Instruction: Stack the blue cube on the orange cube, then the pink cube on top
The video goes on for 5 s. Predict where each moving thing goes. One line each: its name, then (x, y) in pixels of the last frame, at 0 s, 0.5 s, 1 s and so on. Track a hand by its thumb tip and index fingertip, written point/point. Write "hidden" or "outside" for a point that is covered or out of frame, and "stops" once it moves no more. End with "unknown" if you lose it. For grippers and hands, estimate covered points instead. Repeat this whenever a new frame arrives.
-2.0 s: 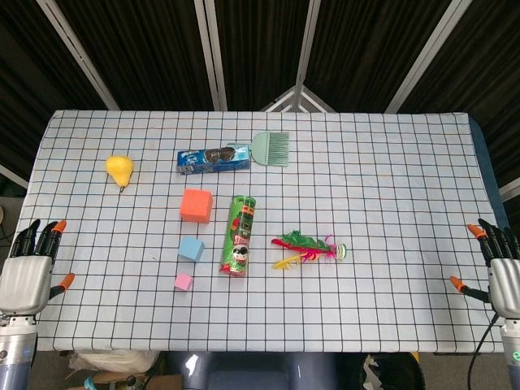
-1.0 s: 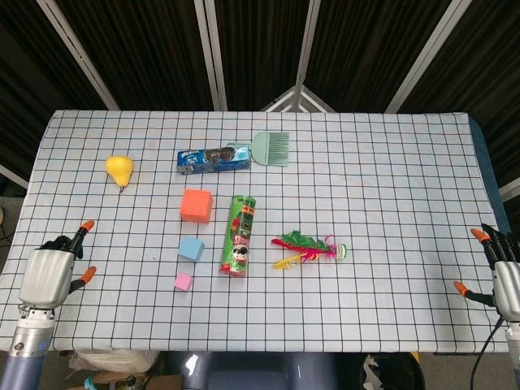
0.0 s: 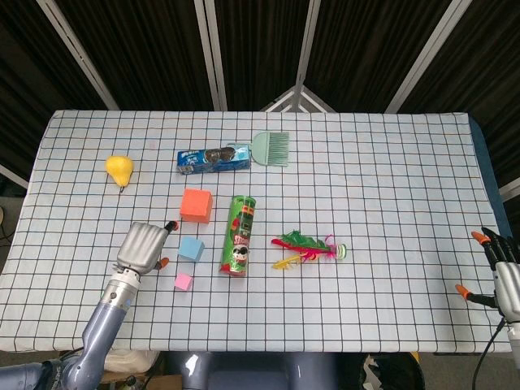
blue cube: (191, 249) (191, 249) (191, 249) (192, 248) (193, 248) (190, 239) (177, 205) (187, 198) (191, 198) stops
left hand: (167, 259)/(176, 227) (176, 260)/(187, 228) (180, 262)/(193, 232) (182, 261)/(194, 233) (183, 259)/(196, 233) (180, 249)/(189, 225) (170, 215)/(175, 188) (180, 209)/(184, 182) (184, 209)/(188, 182) (184, 209)/(188, 182) (188, 212)/(192, 180)

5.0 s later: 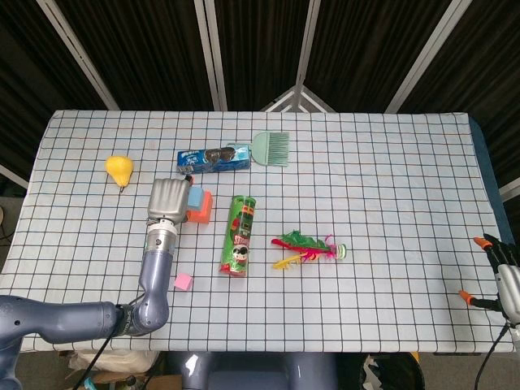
left hand: (188, 212)/(192, 180) (185, 216)/(190, 176) (164, 227)/(167, 192) (173, 271)/(183, 243) (184, 291)/(196, 269) (188, 294)/(198, 272) (186, 288)/(196, 266) (182, 291)/(191, 271) (176, 293)/(187, 268) (179, 292)/(189, 269) (183, 288)/(192, 270)

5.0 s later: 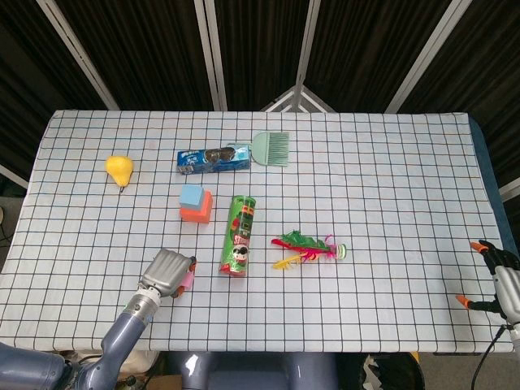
pink cube: (186, 280) (185, 280) (184, 280) (185, 280) (185, 275) (192, 238) (193, 208) (177, 192) (179, 188) (180, 188) (184, 190)
left hand: (183, 288)/(192, 270) (182, 288)/(190, 270) (180, 288)/(189, 269) (182, 287)/(190, 271) (181, 283)/(189, 266) (190, 246)/(195, 229) (193, 217)/(196, 198) (179, 201)/(182, 181) (180, 198)/(183, 178) (181, 196)/(184, 178) (186, 199)/(188, 180)

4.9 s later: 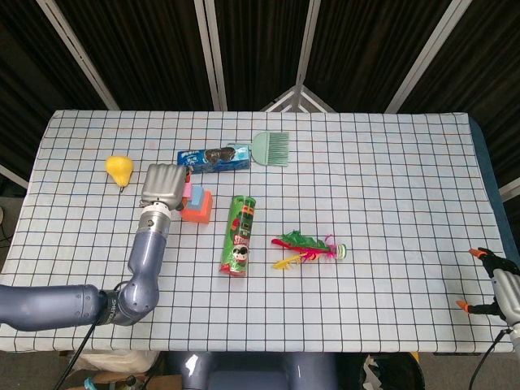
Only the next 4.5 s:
left hand: (185, 199)/(188, 180) (188, 199)/(191, 180) (189, 200)/(193, 182) (189, 201)/(192, 183) (189, 201)/(192, 183) (189, 201)/(192, 183) (189, 200)/(192, 182) (190, 204)/(194, 173) (175, 214)/(181, 174) (116, 243)/(122, 199)

